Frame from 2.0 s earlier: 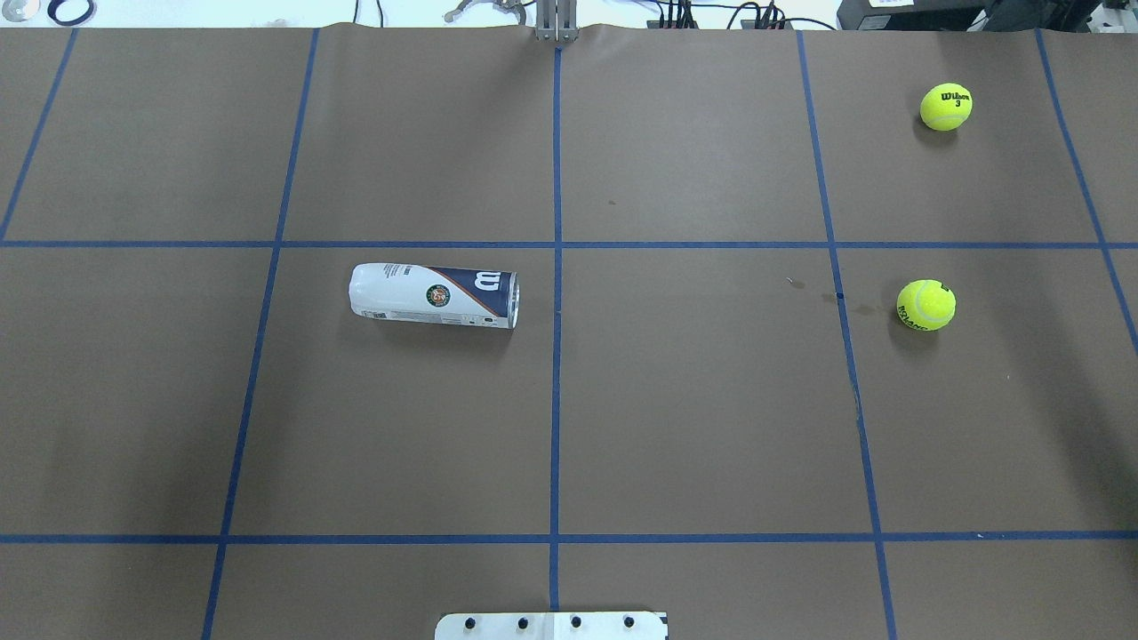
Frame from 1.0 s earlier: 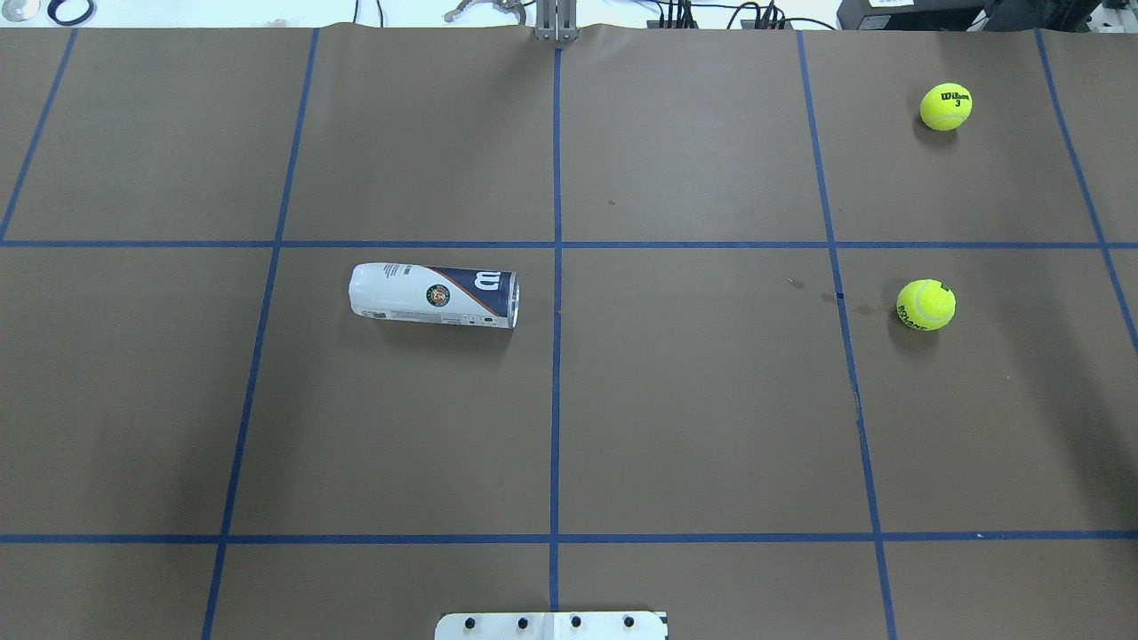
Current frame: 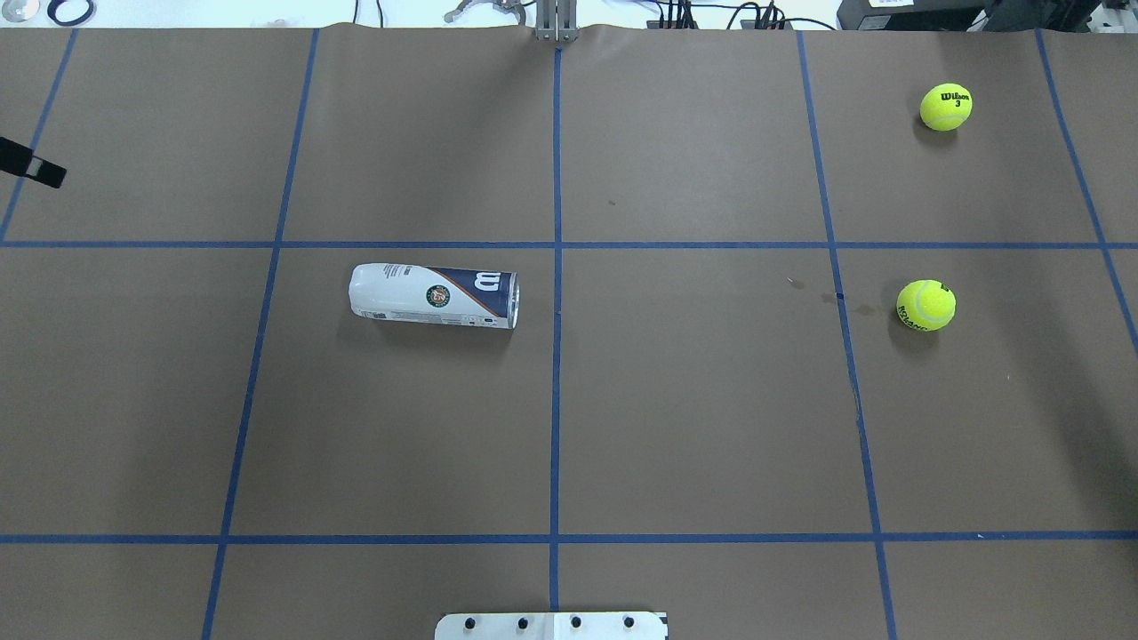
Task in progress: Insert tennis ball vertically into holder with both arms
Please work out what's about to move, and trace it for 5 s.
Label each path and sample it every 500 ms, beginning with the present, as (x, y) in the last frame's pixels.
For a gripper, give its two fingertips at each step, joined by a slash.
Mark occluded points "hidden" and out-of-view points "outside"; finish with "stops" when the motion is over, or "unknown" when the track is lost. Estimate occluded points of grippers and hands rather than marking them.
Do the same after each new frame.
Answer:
robot's left gripper: (3, 164)/(56, 183) (109, 141)/(156, 169) (161, 131)/(201, 165) (268, 156)/(299, 202) (362, 154)/(385, 215) (427, 165)/(439, 232) (470, 203)/(474, 267) (495, 227)/(495, 291) (504, 252)/(502, 316) (510, 260)/(507, 323) (508, 262)/(505, 324)

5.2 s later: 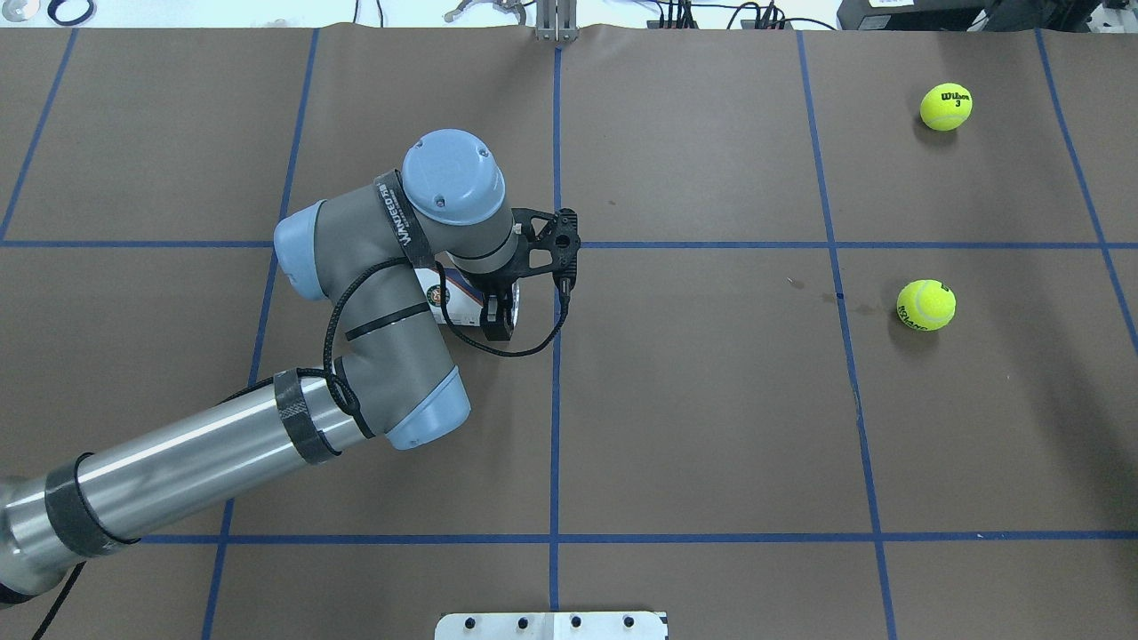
clear tennis ball can: (434, 295) (434, 295) (434, 298) (435, 300) (451, 292) (494, 271) (525, 263) (554, 249) (582, 213) (590, 227) (581, 255)
robot's left gripper: (507, 266)/(504, 327) (508, 272)/(504, 333) (509, 278)/(506, 338) (511, 284)/(507, 339) (521, 278)/(518, 328) (575, 240)/(579, 295) (595, 213)/(614, 269) (594, 180)/(624, 232) (596, 134)/(636, 183) (585, 154)/(627, 200) (567, 196)/(606, 241)

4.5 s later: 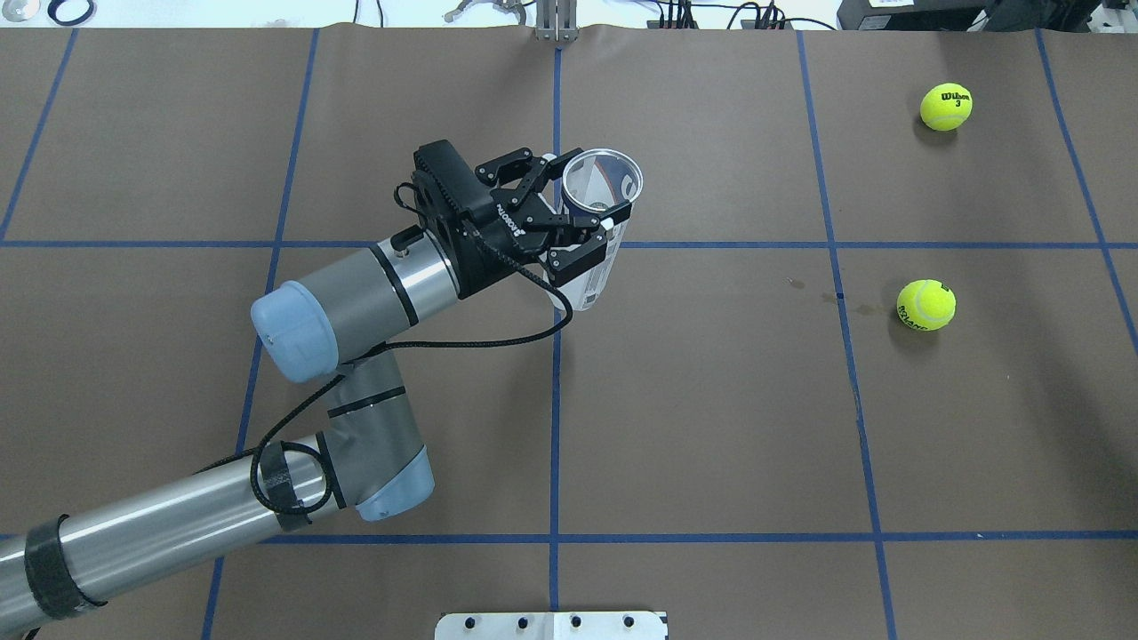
clear tennis ball can: (590, 231) (581, 256) (566, 267) (557, 273) (559, 278) (560, 284) (561, 291) (564, 298) (566, 304) stops
robot's left gripper: (585, 157)/(626, 203) (566, 197)/(605, 242) (549, 207)/(587, 251) (538, 212)/(576, 254) (542, 219)/(580, 263) (544, 226)/(581, 270) (542, 231)/(578, 276) (545, 237)/(581, 284) (550, 252)/(586, 302) (547, 257)/(583, 311) (543, 261)/(585, 325)
robot's right gripper: outside outside outside outside outside outside outside outside stops

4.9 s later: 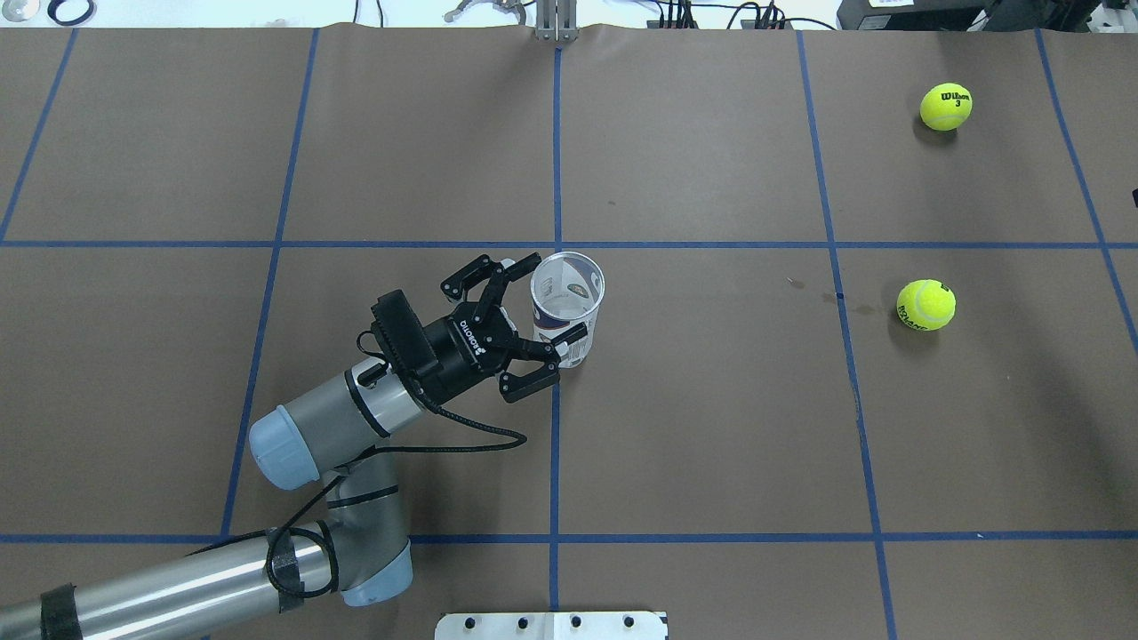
robot's right gripper: (1136, 203)/outside (1133, 205)/outside (1116, 214)/outside (1074, 234)/outside (1031, 264)/(1096, 261) (1001, 275)/(1067, 272) (960, 282)/(1027, 276) (922, 288)/(986, 277) (903, 299)/(965, 285) (900, 312)/(959, 298) (895, 301)/(936, 292)

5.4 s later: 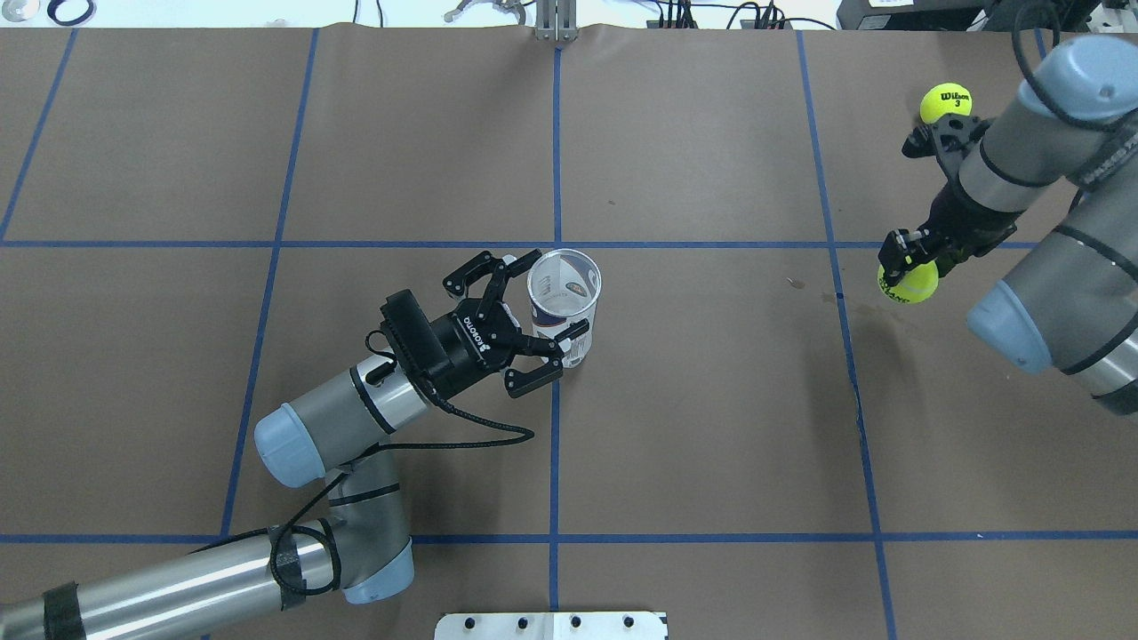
yellow tennis ball: (909, 276) (807, 264) (636, 252) (597, 255) (570, 266) (569, 290) (567, 314) (560, 334) stops
robot's right gripper: (864, 255)/(911, 249) (714, 240)/(768, 246) (592, 243)/(649, 257) (550, 245)/(608, 259) (541, 256)/(599, 268) (537, 262)/(599, 274) (528, 258)/(614, 275) (658, 213)/(737, 219) (818, 131)/(888, 128) (888, 106)/(953, 103) (917, 95)/(981, 93)

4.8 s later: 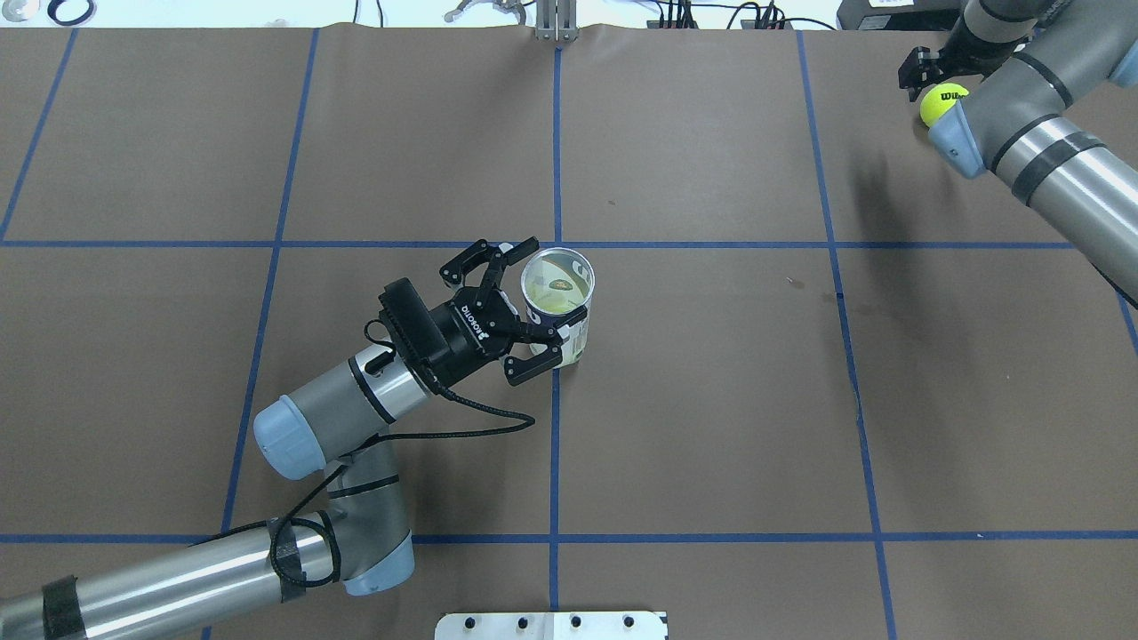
yellow Wilson tennis ball: (946, 107) (946, 107) (946, 107) (948, 108) (920, 102) (874, 113) (807, 155) (730, 209) (651, 237) (572, 258) (549, 258)
robot's right gripper: (911, 99)/(976, 94) (916, 96)/(979, 97) (914, 110)/(975, 112) (919, 113)/(977, 114) (916, 103)/(959, 106) (845, 117)/(890, 126) (781, 152)/(831, 169) (699, 204)/(752, 229) (607, 234)/(662, 264) (543, 246)/(599, 277) (522, 246)/(576, 275)

